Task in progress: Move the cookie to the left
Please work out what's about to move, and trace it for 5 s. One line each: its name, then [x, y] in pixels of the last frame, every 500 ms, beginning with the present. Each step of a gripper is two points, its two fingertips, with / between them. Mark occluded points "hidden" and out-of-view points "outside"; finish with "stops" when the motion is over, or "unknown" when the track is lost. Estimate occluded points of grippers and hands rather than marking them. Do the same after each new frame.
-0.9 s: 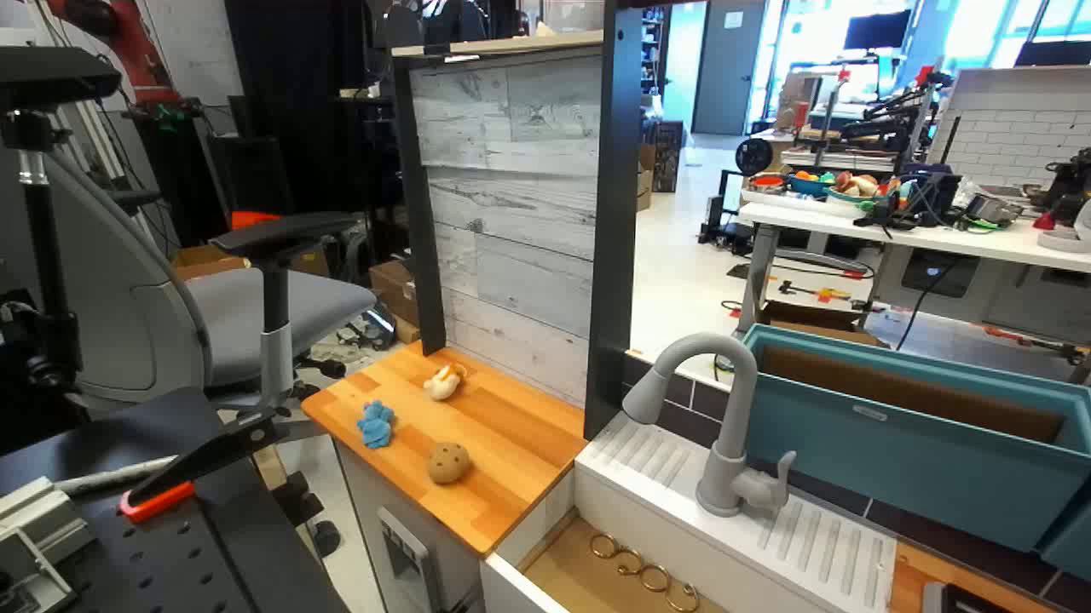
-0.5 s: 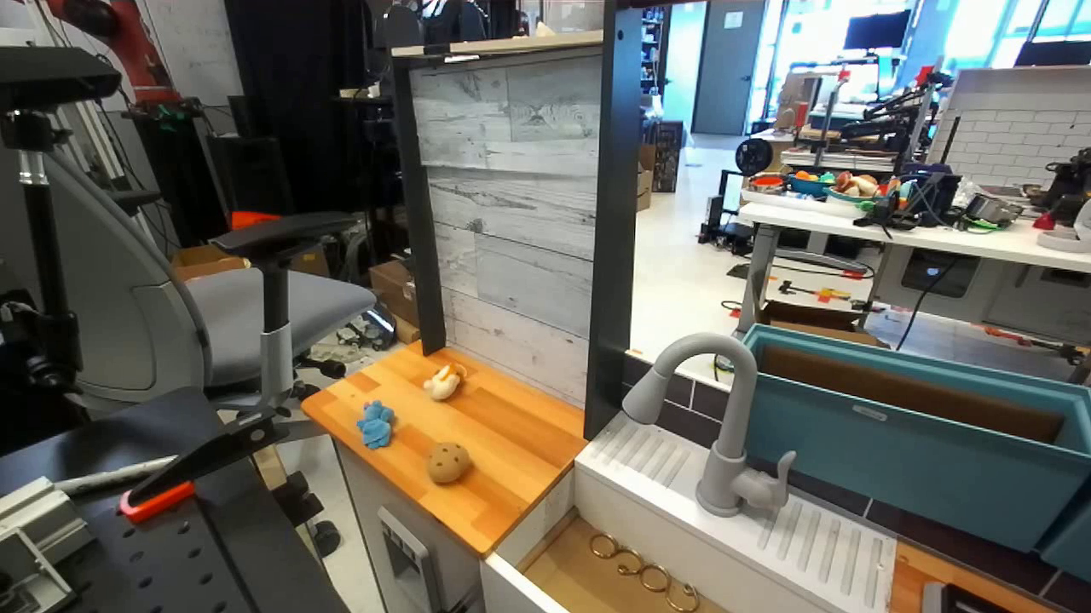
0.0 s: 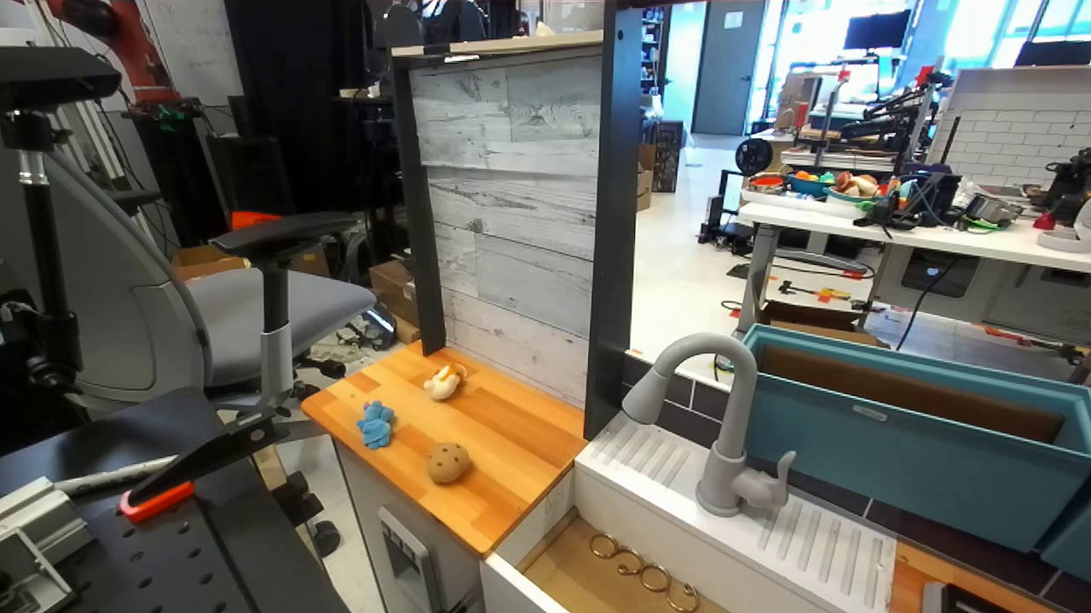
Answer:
chocolate chip cookie: [448, 463] [448, 463] [448, 463] [448, 463] [448, 463] [448, 463] [448, 463] [447, 463] [443, 463] [462, 445] [510, 398]
gripper: outside outside/[541, 44] [539, 210]/[457, 233] [523, 345]/[457, 335] [481, 406]/[424, 386] [481, 441]/[428, 416] [471, 473]/[417, 447] [462, 483]/[416, 463] [442, 481]/[427, 475] [454, 463]/[448, 461] [502, 414]/[496, 413]

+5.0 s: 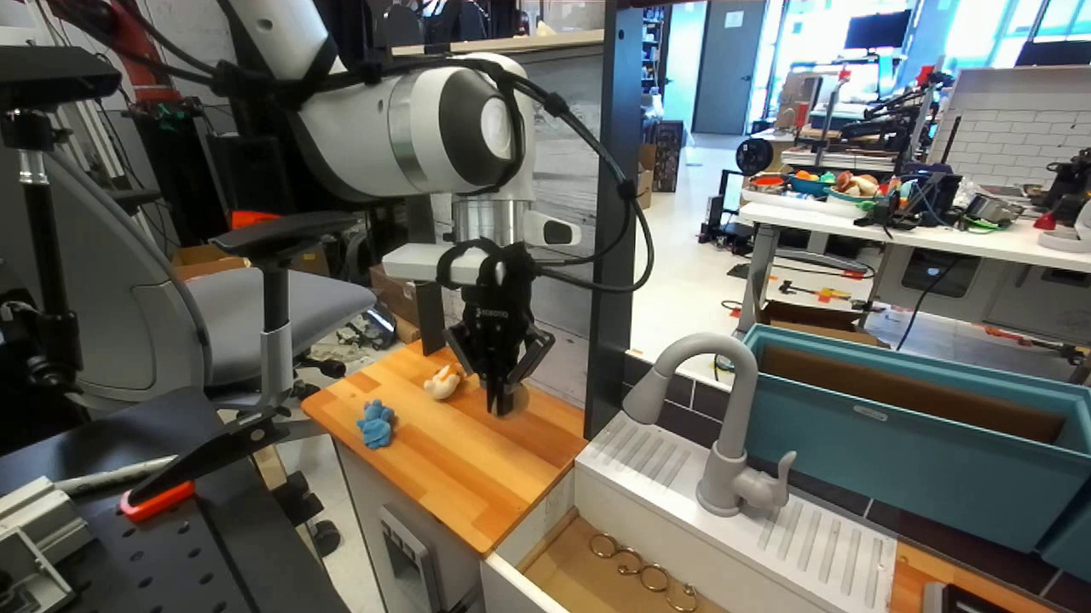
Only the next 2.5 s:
chocolate chip cookie: [510, 398] [525, 418] [534, 445] [541, 460] stops
gripper: [502, 414]/[496, 413] [523, 427]/[517, 426] [530, 462]/[524, 461] [539, 478]/[533, 477] [561, 464]/[522, 461] [560, 469]/[495, 458]

